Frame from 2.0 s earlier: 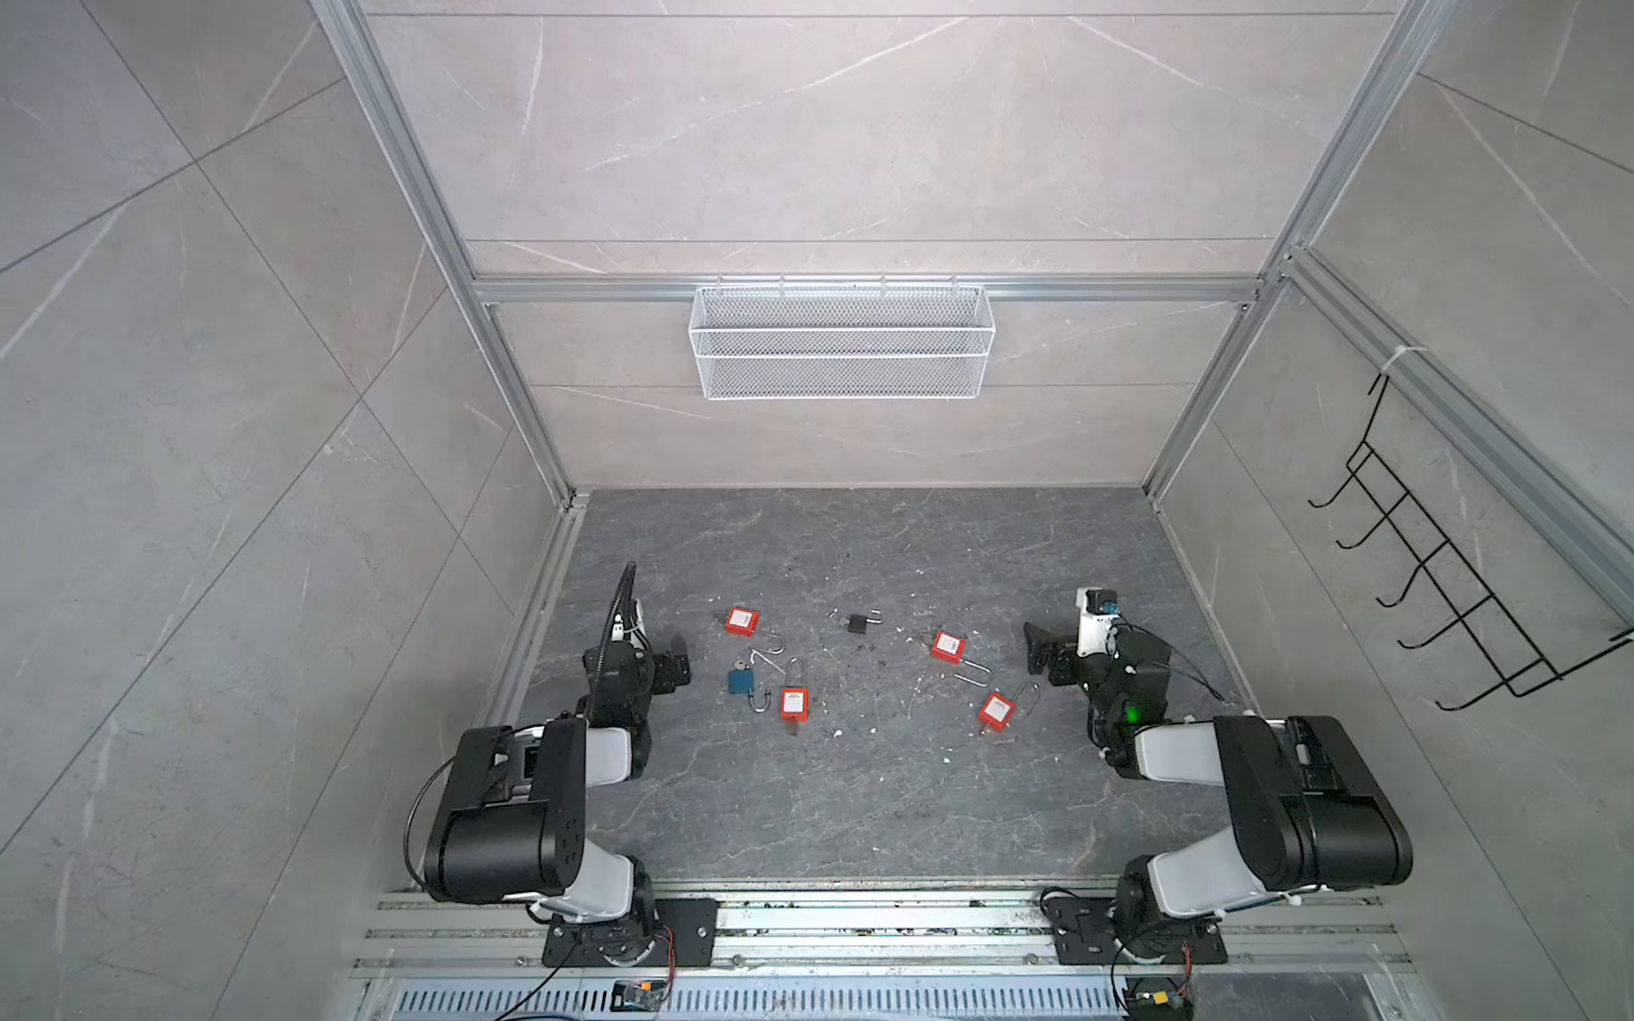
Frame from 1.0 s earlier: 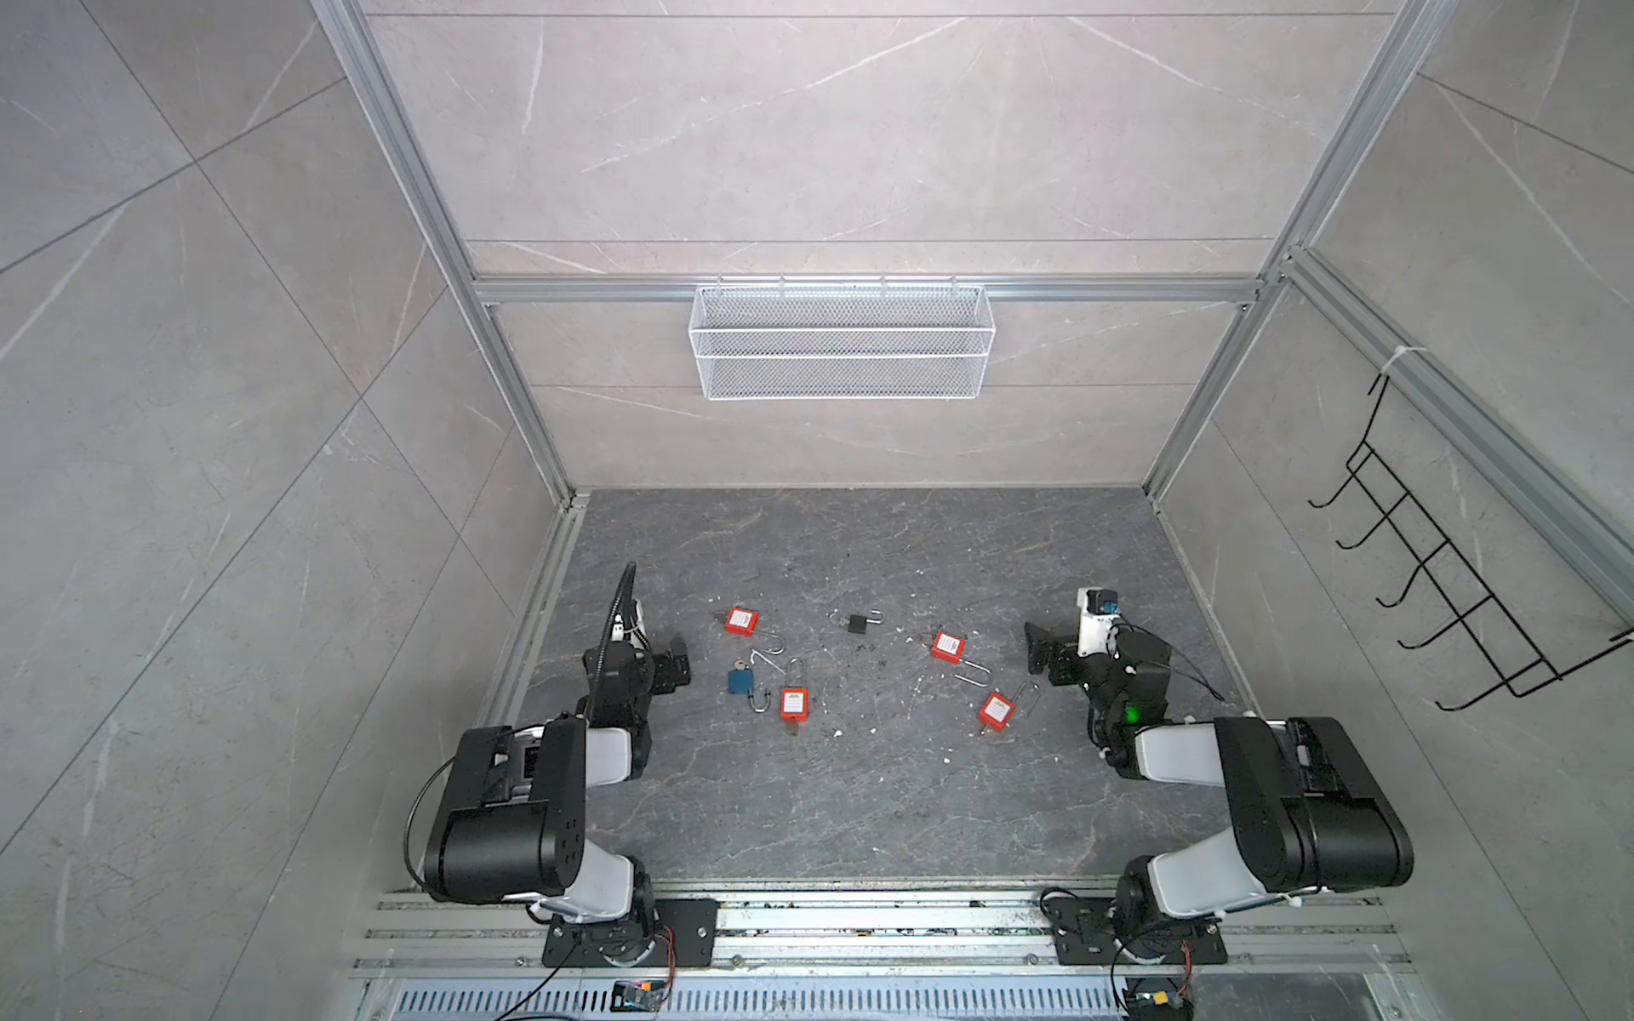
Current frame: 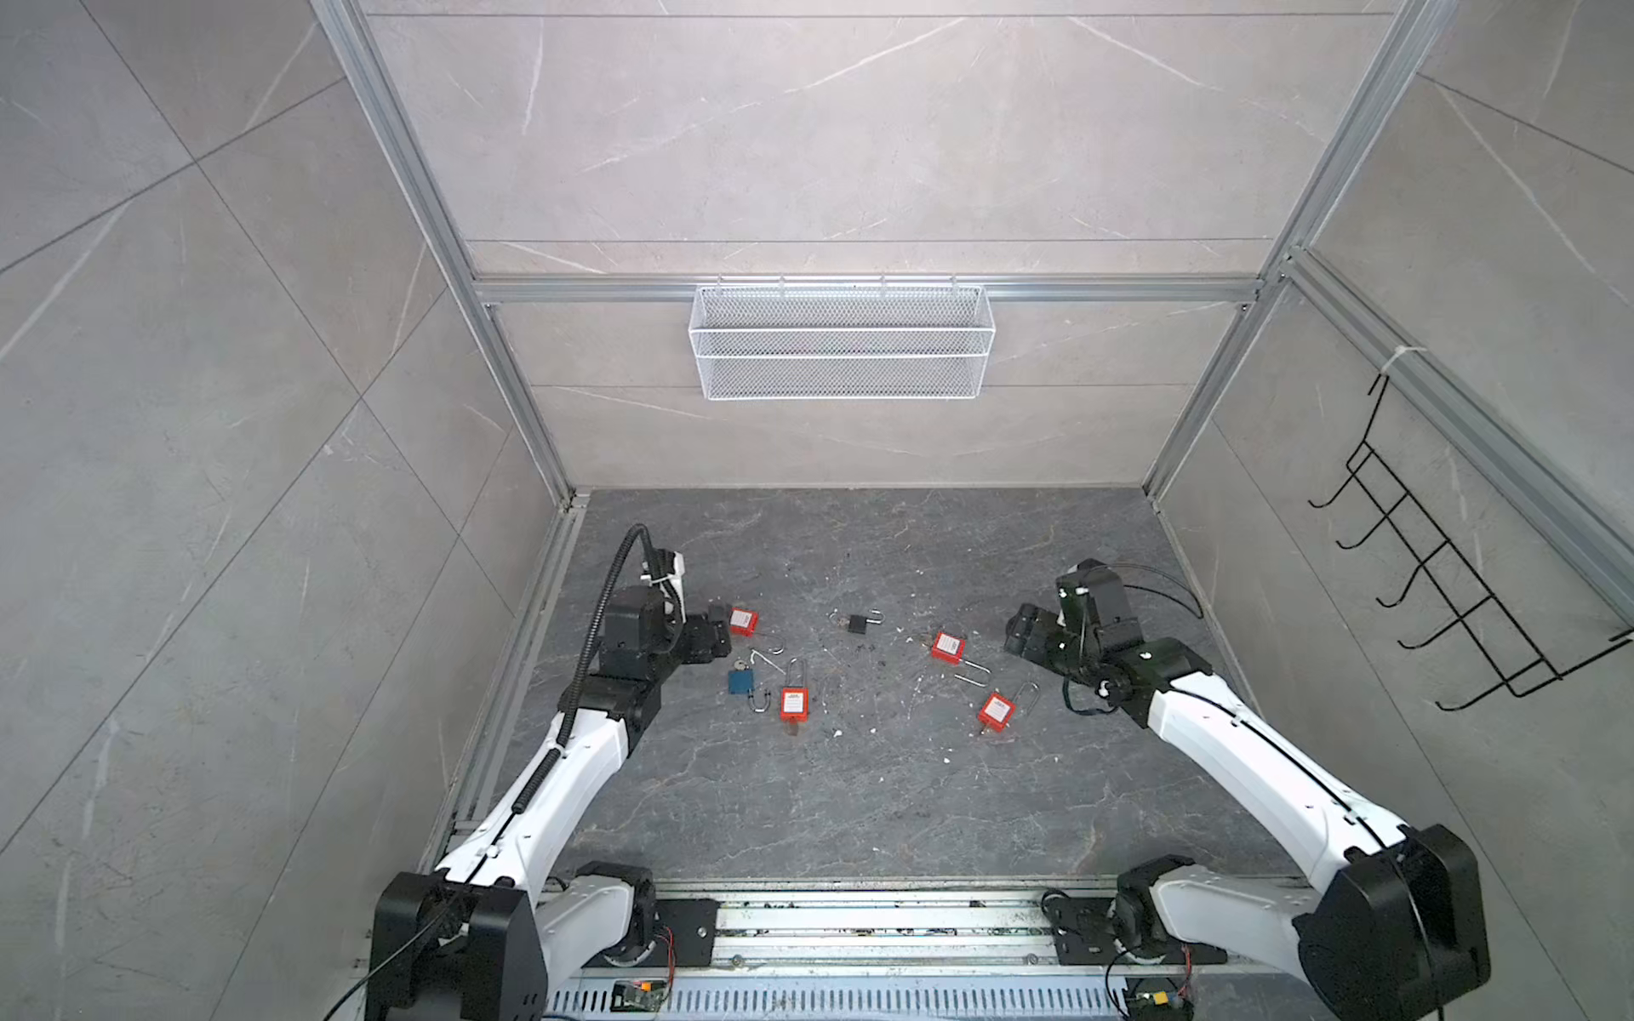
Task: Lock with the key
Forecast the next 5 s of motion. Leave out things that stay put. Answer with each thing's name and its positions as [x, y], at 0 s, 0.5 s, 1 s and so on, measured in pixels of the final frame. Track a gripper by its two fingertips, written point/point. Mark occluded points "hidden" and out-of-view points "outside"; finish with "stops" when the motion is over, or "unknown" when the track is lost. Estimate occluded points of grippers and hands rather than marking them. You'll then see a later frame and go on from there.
red padlock: [998, 710] [998, 710] [998, 710] [999, 710] [997, 710] [978, 702] [960, 693] [945, 697] stops
robot's left gripper: [672, 612]/[727, 608] [722, 629]/[776, 631] [719, 639]/[774, 641] [714, 642]/[769, 643] [712, 642]/[767, 644] [723, 621]/[777, 626] [779, 609]/[814, 636] [836, 642]/[844, 688] [891, 652]/[892, 691] [906, 675]/[905, 700] [906, 687]/[906, 700]
robot's right gripper: [1010, 625]/[1059, 646] [979, 685]/[1021, 709] [982, 700]/[1016, 722] [990, 704]/[1020, 725] [992, 704]/[1016, 720] [980, 688]/[1006, 694] [959, 701]/[976, 685] [953, 722]/[954, 696] stops

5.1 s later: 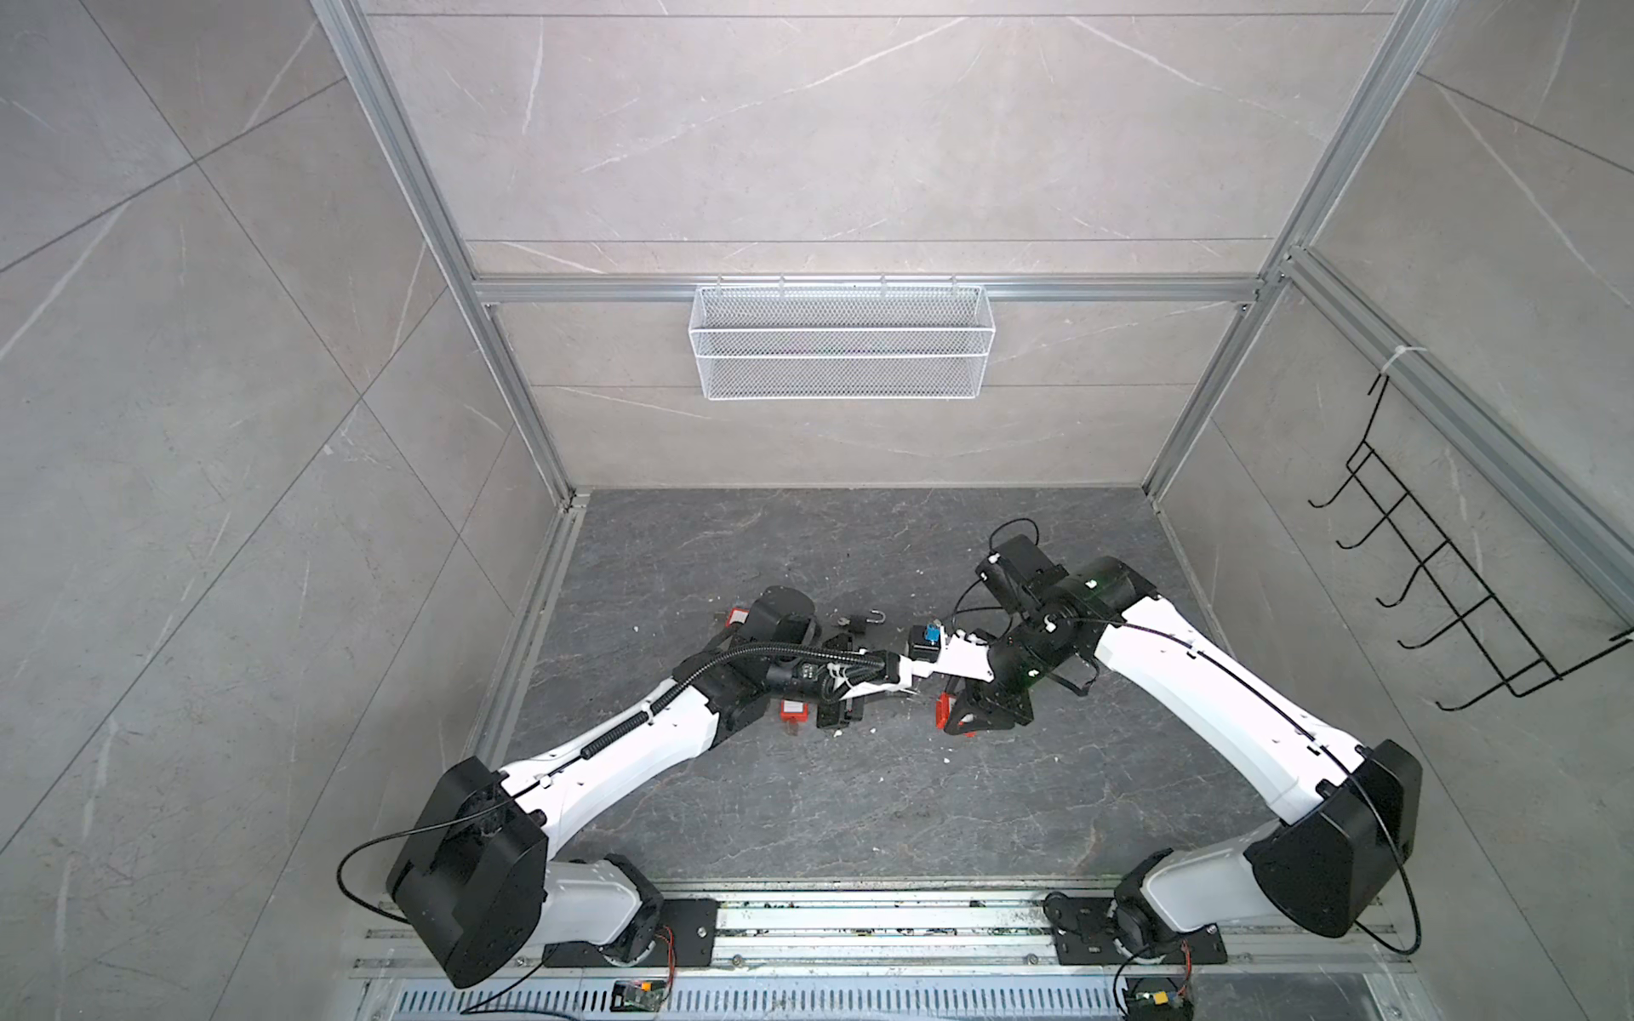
robot's right gripper: [950, 730]/[947, 703] [951, 723]/[946, 681] [975, 707]/[975, 657] [965, 705]/[963, 669] [965, 705]/[963, 688] [963, 708]/[961, 691] [962, 708]/[960, 692] [961, 708]/[959, 692] [960, 710]/[958, 693] [949, 718]/[946, 701] [928, 704]/[924, 664]

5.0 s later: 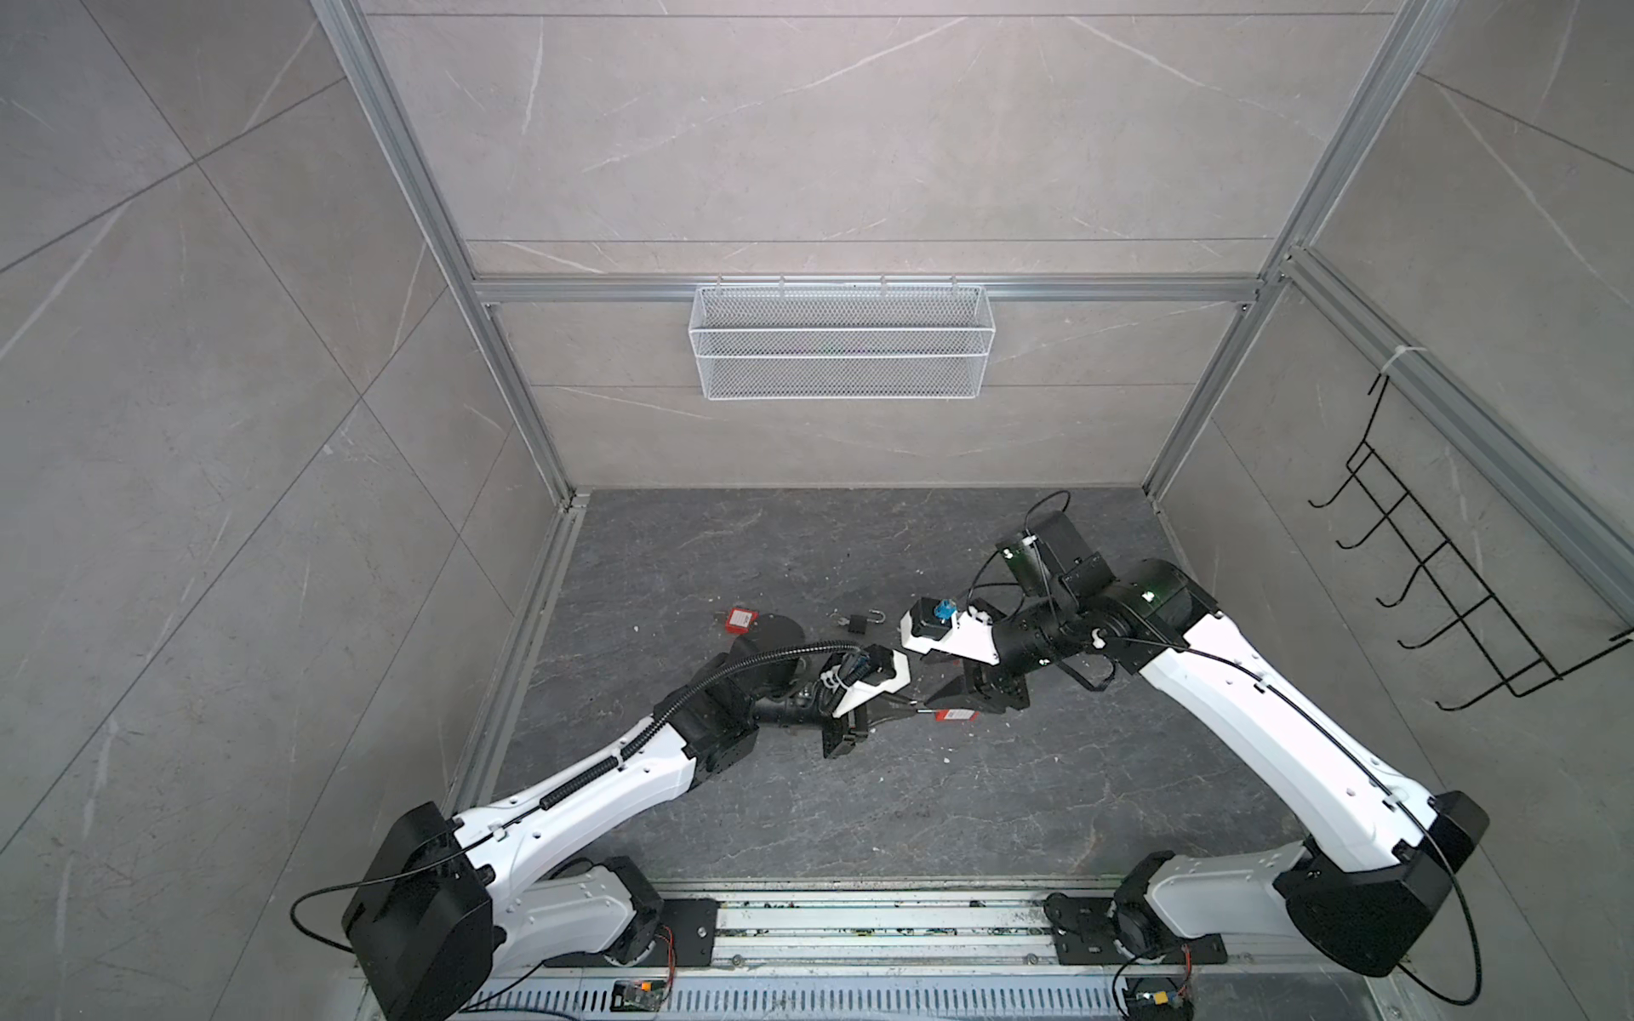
red padlock: [950, 707] [953, 707] [955, 707] [957, 707] [959, 707] [958, 709] [945, 713] [923, 720] [906, 726] stops
robot's left gripper: [912, 705]/[913, 707] [911, 703]/[911, 705] [914, 707]/[914, 709] [918, 704]/[918, 707] [921, 703]/[921, 706] [918, 706]/[918, 708] [897, 693]/[897, 695] [885, 699]/[885, 701] [887, 710]/[887, 712] [882, 726]/[882, 727] [894, 707]/[894, 712]
robot's right gripper: [928, 704]/[924, 664] [1000, 713]/[1003, 666] [1001, 726]/[1001, 696] [987, 714]/[987, 692] [994, 721]/[992, 700] [993, 719]/[993, 717] [1005, 718]/[1005, 717] [1034, 703]/[1035, 702] [1018, 689]/[1019, 688] [1005, 695]/[1006, 694] [1002, 702]/[1004, 702]

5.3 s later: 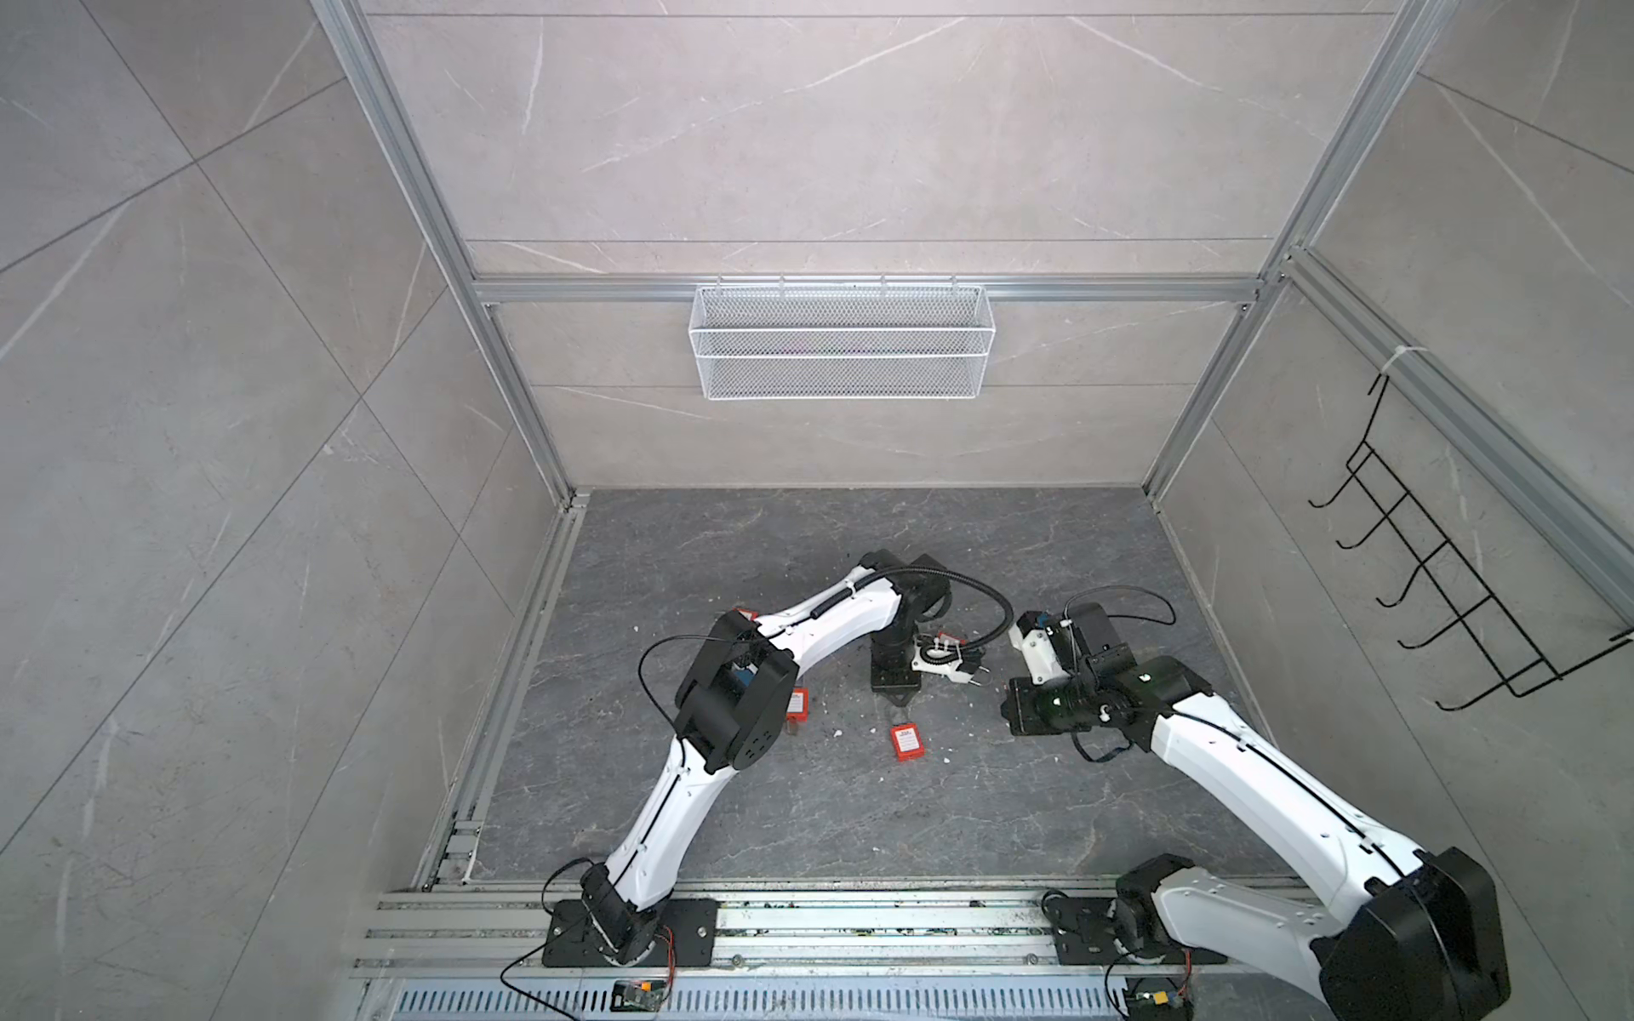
robot's left gripper: [902, 692]/[902, 706] [879, 613]/[888, 629] [827, 625]/[841, 640] [818, 627]/[835, 643] [804, 613]/[825, 629] [796, 611]/[817, 626] [797, 618]/[819, 632] [790, 620]/[811, 634] [790, 627]/[810, 641] [795, 626]/[815, 641] [804, 633]/[823, 648]
robot's right gripper: [1004, 711]/[1005, 711] [970, 741]/[971, 741] [934, 740]/[936, 740] [924, 721]/[947, 720] [927, 631]/[974, 654] [955, 640]/[972, 686] [950, 612]/[955, 656] [940, 618]/[945, 660] [941, 636]/[947, 667] [943, 641]/[964, 660] [946, 660]/[988, 671]

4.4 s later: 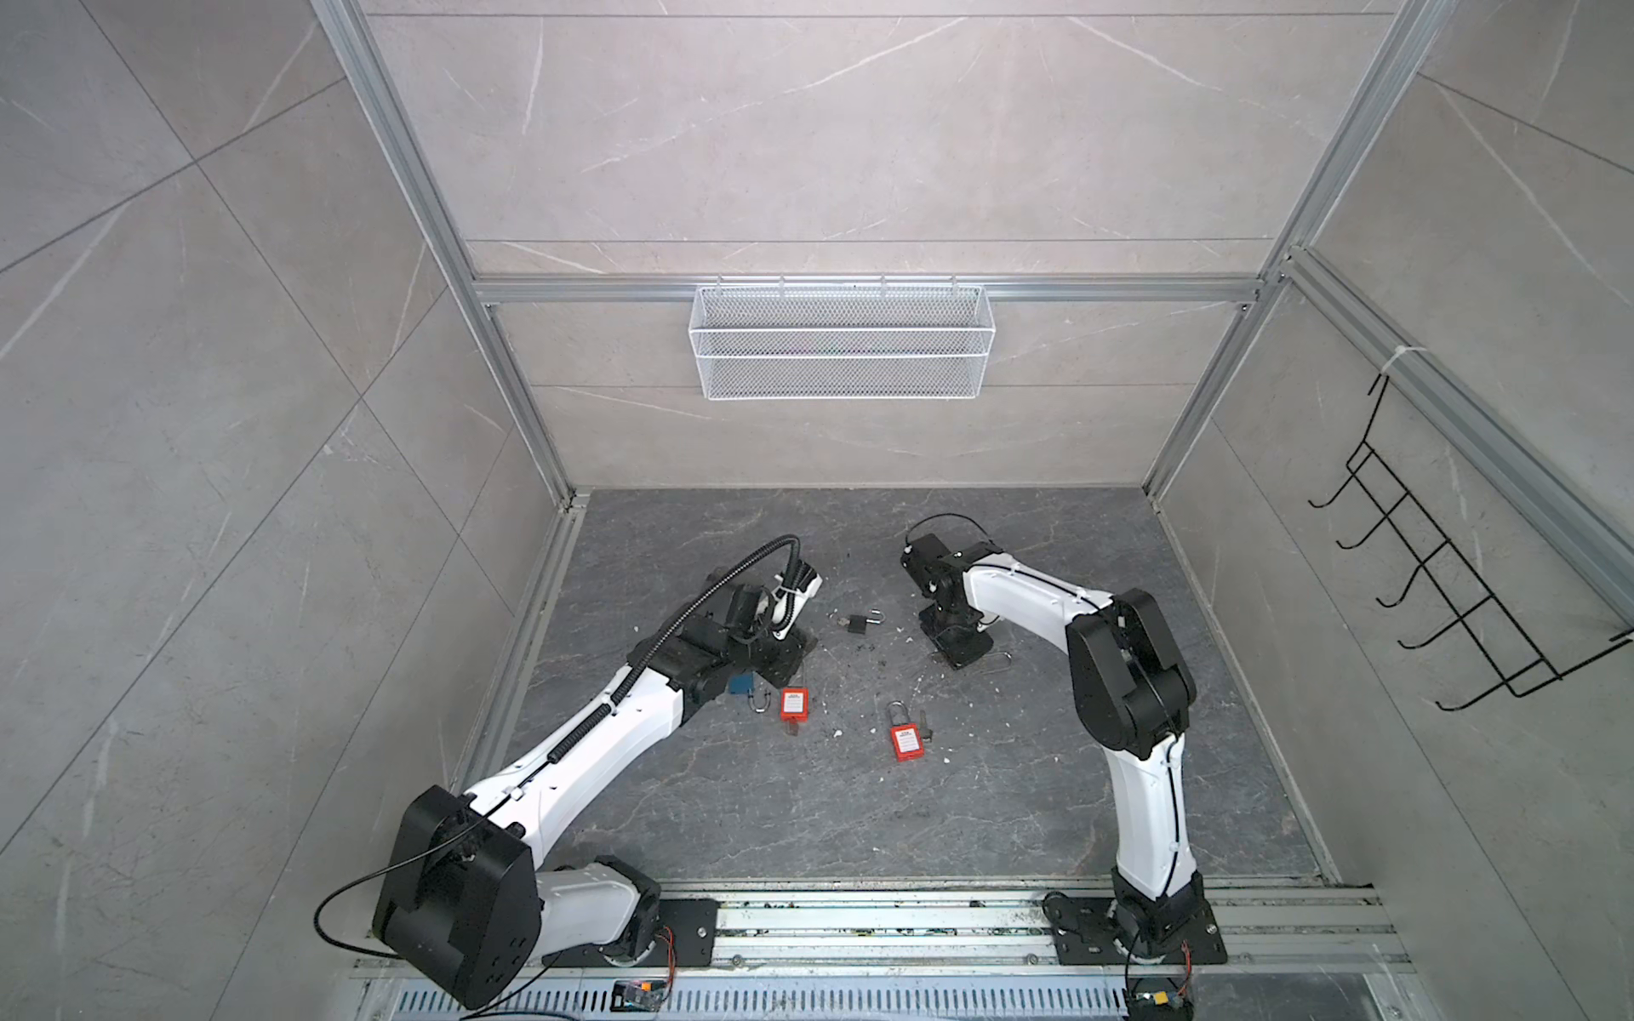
red padlock: hidden [955, 659] [963, 661] [968, 664] [937, 683] [906, 703] [876, 722] [863, 727] stops
robot's left gripper: [794, 627]/[814, 642] [803, 633]/[822, 647] [804, 633]/[823, 648] [810, 632]/[829, 647] [813, 631]/[832, 645] [824, 614]/[841, 632] [840, 622]/[850, 646] [767, 593]/[786, 606] [750, 596]/[772, 604] [744, 609]/[767, 615] [741, 616]/[765, 623]
robot's right gripper: [946, 643]/[964, 665] [944, 659]/[986, 669] [952, 659]/[983, 672] [953, 659]/[982, 667] [956, 656]/[981, 659] [936, 613]/[959, 607] [931, 676]/[939, 650] [920, 721]/[927, 683] [886, 715]/[875, 672] [863, 740]/[851, 697] [844, 740]/[840, 691]

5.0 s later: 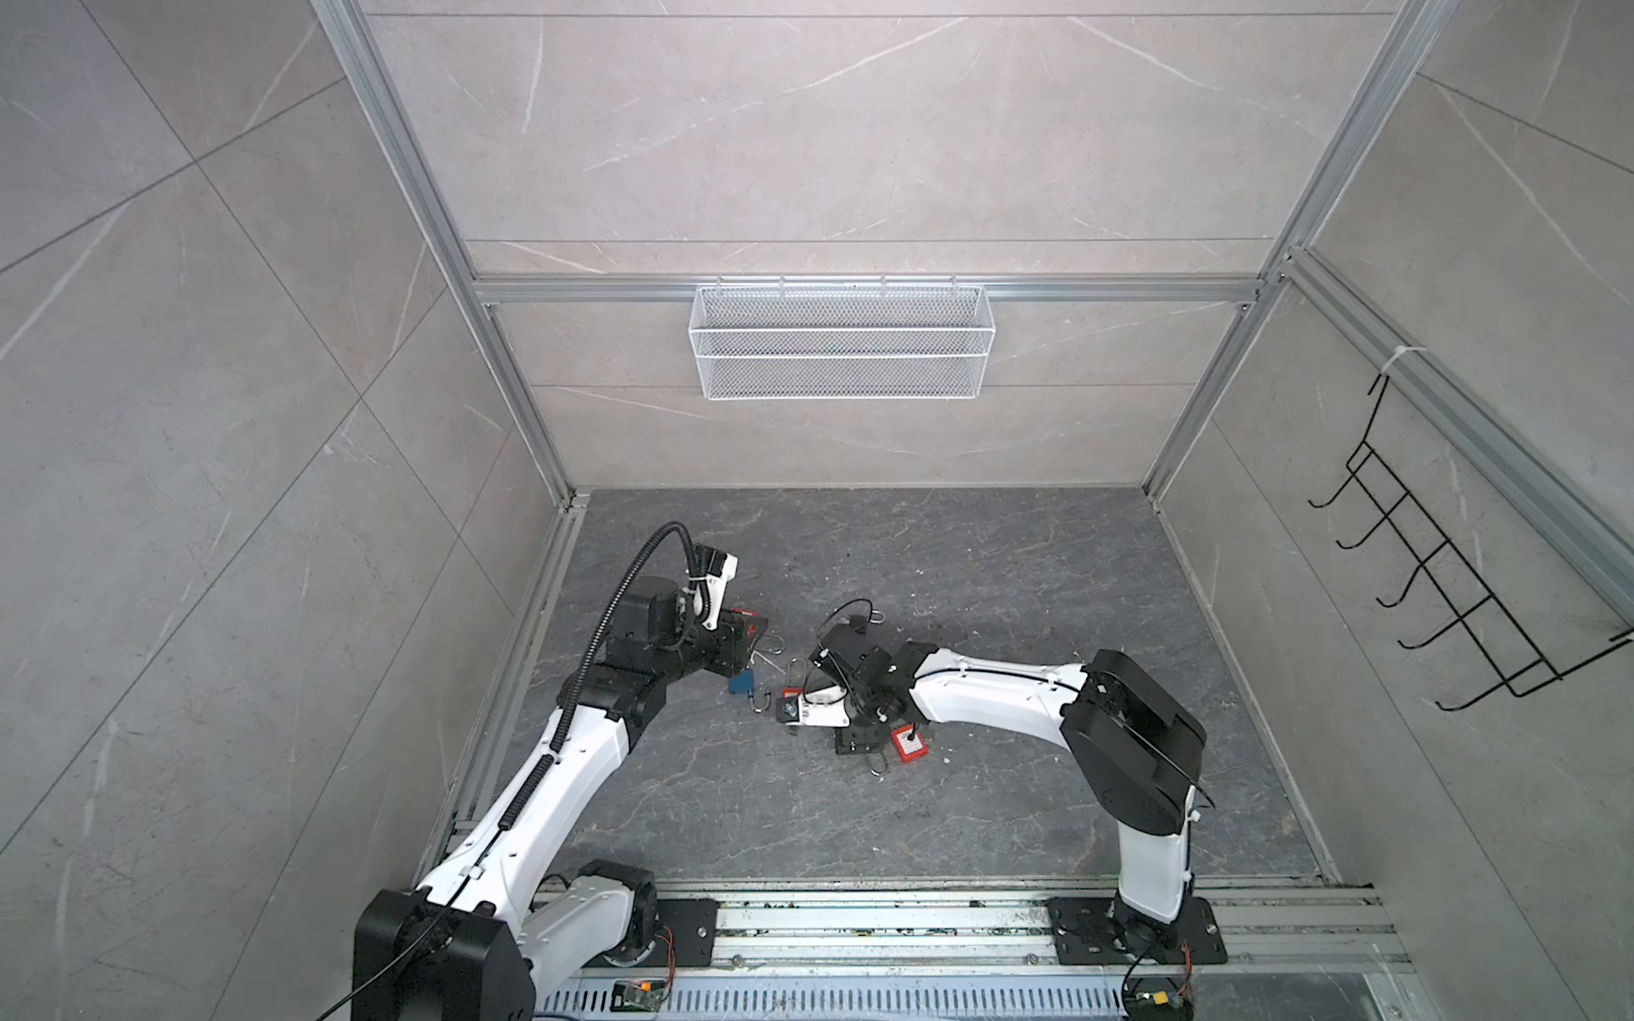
red padlock: [863, 727] hidden hidden hidden hidden [837, 730] [836, 730] [832, 730] [852, 698] [870, 676] [871, 681]
robot's left gripper: [741, 616]/[765, 623] [741, 617]/[765, 624] [741, 618]/[766, 625] [741, 621]/[766, 628] [709, 609]/[736, 614] [711, 612]/[738, 617] [712, 613]/[738, 618] [722, 617]/[746, 623] [780, 647]/[794, 666] [816, 665]/[827, 686] [819, 654]/[829, 678]
robot's right gripper: [844, 740]/[840, 691] [864, 740]/[858, 688] [871, 747]/[862, 682] [807, 726]/[814, 662] [848, 735]/[845, 676] [855, 738]/[841, 695] [850, 742]/[839, 710] [846, 738]/[838, 714] [871, 695]/[865, 668] [882, 683]/[877, 655] [888, 691]/[882, 662]

